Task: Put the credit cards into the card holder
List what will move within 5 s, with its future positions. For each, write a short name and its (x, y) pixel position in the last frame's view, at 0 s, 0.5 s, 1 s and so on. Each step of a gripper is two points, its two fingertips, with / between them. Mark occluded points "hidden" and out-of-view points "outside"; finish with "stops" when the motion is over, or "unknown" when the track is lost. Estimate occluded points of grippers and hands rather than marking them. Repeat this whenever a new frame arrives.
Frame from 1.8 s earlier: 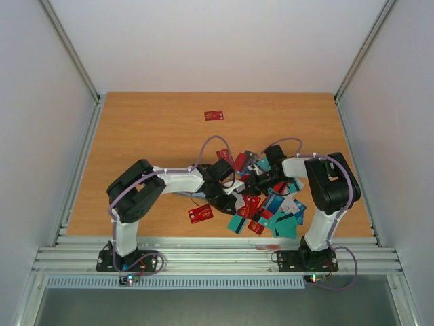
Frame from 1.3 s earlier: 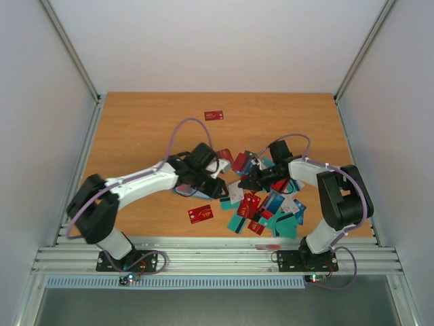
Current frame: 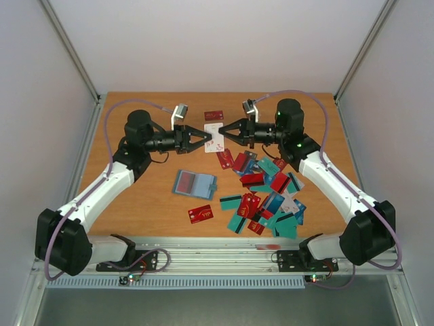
white patterned credit card: (214, 137) (200, 149) (187, 160) (177, 170) (178, 173) (186, 178) (191, 184) (191, 185) stops
robot's left gripper: (210, 138)/(211, 137) (207, 141)/(207, 141) (183, 163)/(183, 163) (176, 169)/(176, 169) (175, 174)/(175, 174) (183, 177)/(183, 177) (190, 183)/(190, 183) (189, 185)/(189, 185) (189, 187)/(189, 186) (190, 187)/(190, 187) (193, 188)/(193, 188)
robot's right gripper: (219, 131)/(219, 131) (218, 133)/(221, 138) (208, 190)/(214, 192) (199, 205)/(205, 206) (205, 199)/(210, 199) (211, 193)/(216, 194) (213, 177)/(219, 180) (211, 170)/(217, 174) (210, 171)/(215, 176) stops

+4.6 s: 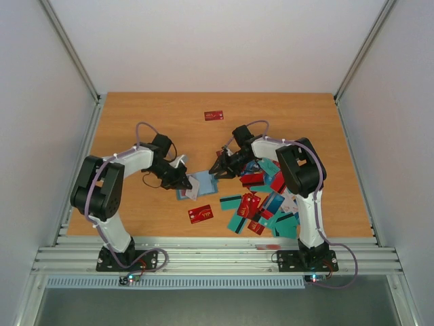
white patterned credit card: (193, 188) (193, 187) (194, 185) (195, 183) (195, 182) (196, 181) (198, 182) (200, 182) (200, 183) (195, 184) (187, 186)
blue folding card holder: (197, 185) (196, 184) (196, 184) (195, 184) (195, 184) (195, 184) (195, 183) (196, 183) (197, 185) (192, 185) (184, 186)
robot's left gripper: (191, 188)/(191, 188) (193, 187)/(193, 187) (191, 184)/(191, 184) (192, 183)/(192, 183) (192, 181)/(192, 181) (193, 182)/(193, 181) (197, 182)/(197, 182) (198, 182)/(198, 182) (197, 185)/(200, 183) (191, 186)/(200, 181) (182, 187)/(199, 181)
robot's right gripper: (210, 173)/(215, 178) (210, 174)/(215, 178) (210, 176)/(215, 180) (210, 176)/(214, 180) (210, 176)/(214, 180) (210, 177)/(214, 180) (210, 177)/(215, 181) (211, 177)/(215, 181) (212, 179)/(218, 183) (216, 179)/(224, 183) (216, 179)/(224, 183)

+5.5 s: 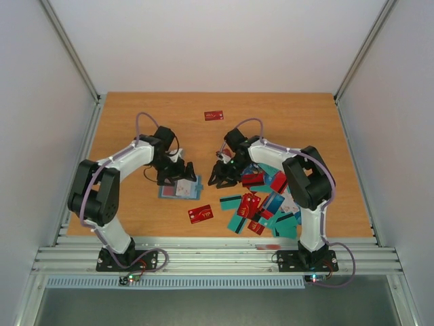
white patterned credit card: (184, 187) (184, 187) (184, 187) (185, 187) (186, 187) (191, 188) (198, 189) stops
blue folding card holder: (180, 187) (180, 187) (180, 187) (180, 187) (180, 187) (182, 187) (190, 190) stops
robot's left gripper: (175, 185)/(196, 180) (176, 184)/(187, 183) (176, 186)/(185, 185) (178, 185)/(187, 184) (180, 185)/(189, 184) (184, 186)/(192, 184) (190, 188)/(198, 185) (184, 184)/(194, 182) (170, 188)/(181, 187) (173, 186)/(183, 185) (194, 184)/(199, 183)
robot's right gripper: (209, 184)/(217, 187) (202, 187)/(209, 189) (201, 189)/(207, 191) (199, 189)/(204, 191) (199, 189)/(204, 191) (199, 190)/(204, 191) (208, 188)/(214, 190) (208, 184)/(214, 186) (203, 182)/(209, 185) (210, 186)/(217, 188) (204, 182)/(210, 184)

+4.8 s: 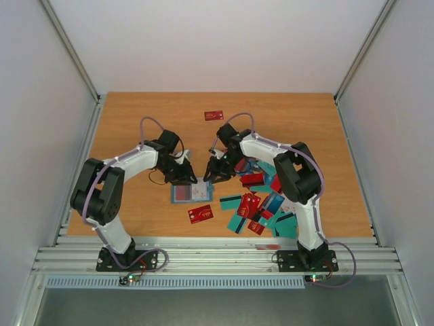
robot's left gripper: (191, 183)/(197, 182) (197, 185)/(201, 183) (198, 184)/(202, 183) (200, 185)/(203, 183) (200, 185)/(203, 183) (199, 184)/(203, 182) (179, 173)/(192, 169) (169, 179)/(183, 175) (172, 180)/(183, 175) (173, 178)/(184, 173) (177, 173)/(187, 167)
robot's right gripper: (204, 181)/(211, 182) (203, 184)/(210, 186) (203, 184)/(209, 186) (202, 194)/(209, 194) (205, 201)/(211, 201) (210, 204)/(216, 205) (210, 203)/(216, 205) (210, 200)/(215, 202) (209, 198)/(214, 200) (208, 196)/(213, 198) (207, 195)/(212, 197)

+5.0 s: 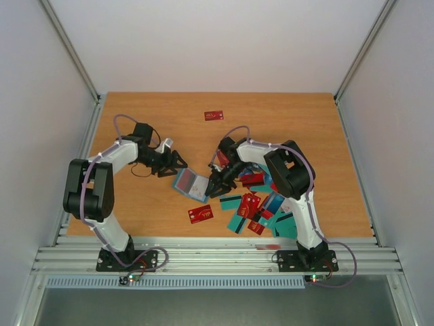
blue folding card holder: (193, 185) (195, 184) (199, 185) (201, 185) (203, 185) stops
robot's left gripper: (178, 172)/(187, 166) (185, 172)/(195, 166) (196, 175)/(204, 169) (205, 177)/(208, 174) (206, 181)/(206, 181) (207, 181)/(207, 181) (207, 181)/(209, 179) (200, 177)/(206, 174) (193, 187)/(201, 186) (198, 192)/(203, 190) (195, 188)/(203, 186)

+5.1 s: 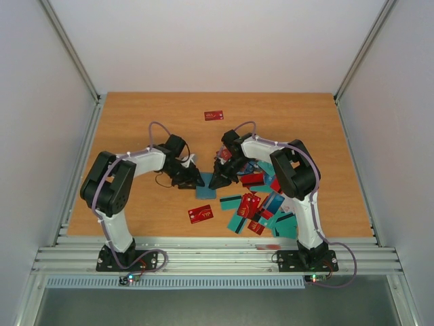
robot's right gripper: (211, 187)/(213, 188) (210, 186)/(213, 187) (216, 168)/(221, 171) (228, 183)/(231, 185) (220, 182)/(223, 184) (213, 183)/(217, 185) (213, 184)/(216, 186) (213, 186)/(216, 188) (212, 190)/(216, 191) (211, 189)/(215, 190) (207, 186)/(210, 188)

